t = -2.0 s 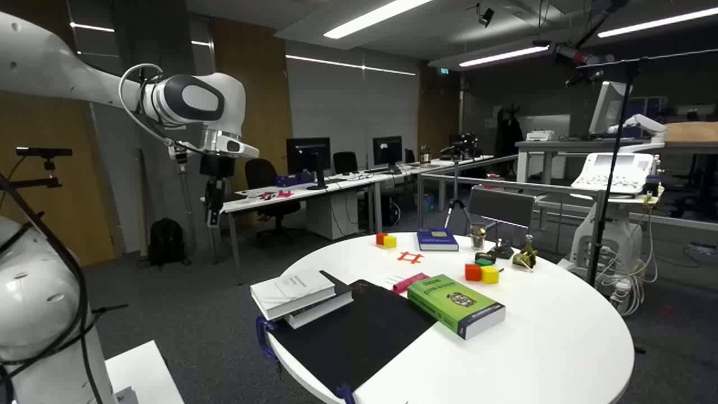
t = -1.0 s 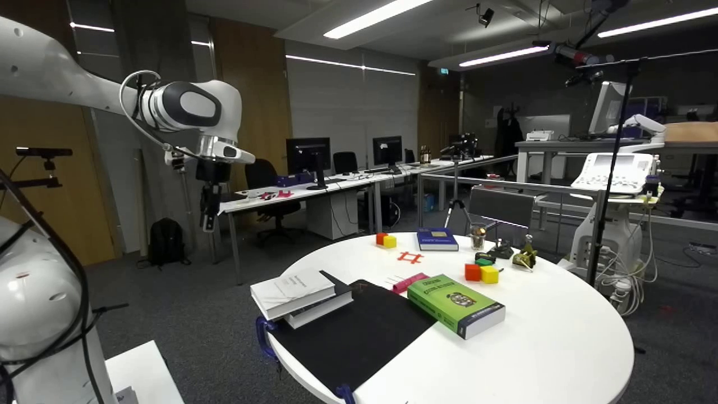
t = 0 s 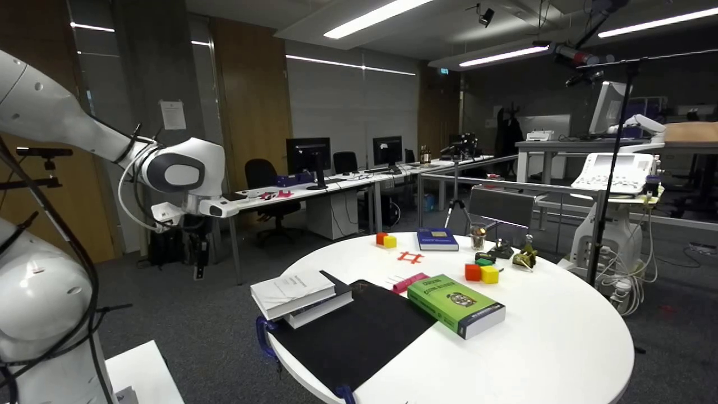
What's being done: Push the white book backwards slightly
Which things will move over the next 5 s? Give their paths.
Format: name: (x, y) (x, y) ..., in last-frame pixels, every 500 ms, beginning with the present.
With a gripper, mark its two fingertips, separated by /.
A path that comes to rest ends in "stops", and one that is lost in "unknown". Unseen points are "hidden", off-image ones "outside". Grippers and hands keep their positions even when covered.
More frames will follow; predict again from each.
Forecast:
gripper: (201, 278)/(194, 265) (212, 281)/(202, 269) (218, 292)/(207, 280) (224, 305)/(214, 292) (229, 321)/(217, 309) (235, 326)/(227, 314) (236, 329)/(229, 317) (230, 335)/(224, 322) (227, 337)/(222, 323) (234, 329)/(229, 316) (242, 326)/(235, 314)

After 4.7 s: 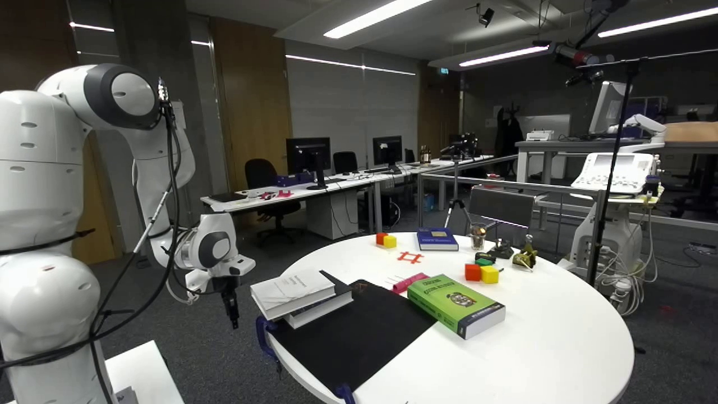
gripper: (237, 327)/(231, 314) (244, 326)/(237, 314) (248, 325)/(241, 313) (252, 320)/(244, 309) (254, 317)/(246, 306) (257, 316)/(249, 304) (260, 316)/(252, 304) (260, 316)/(253, 304) (261, 316)/(254, 304) (263, 317)/(255, 305) (270, 316)/(260, 305)

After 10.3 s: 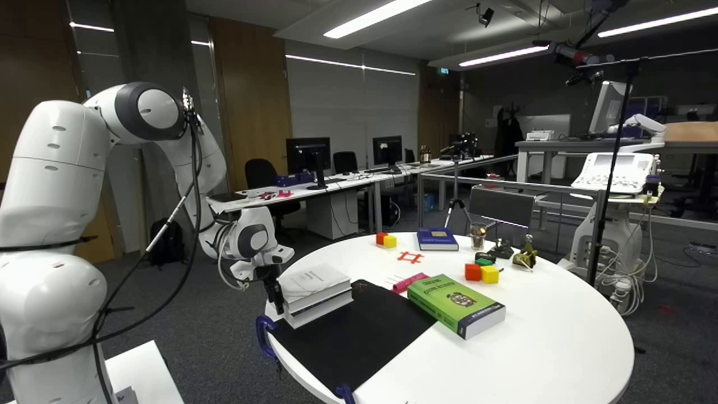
gripper: (282, 312)/(274, 301) (283, 312)/(274, 301) (284, 311)/(274, 301) (285, 312)/(274, 302) (285, 312)/(274, 303) (286, 313)/(274, 304) (286, 313)/(274, 304) (287, 313)/(274, 305) (288, 313)/(274, 305) (286, 313)/(273, 304) (263, 305)/(255, 296)

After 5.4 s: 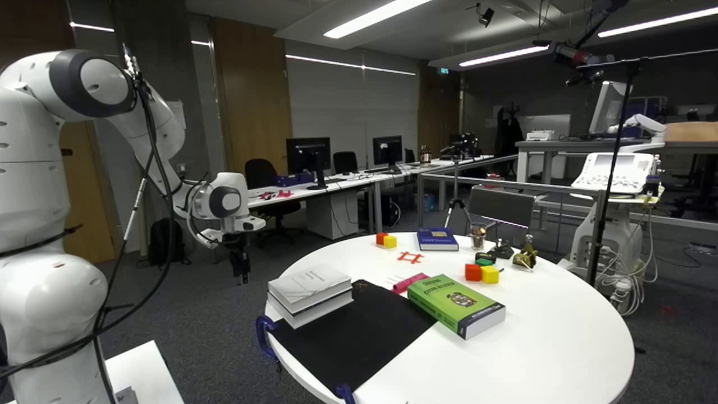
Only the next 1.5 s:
gripper: (247, 284)/(239, 276) (249, 257)/(242, 249) (260, 245)/(250, 240) (258, 245)/(249, 239)

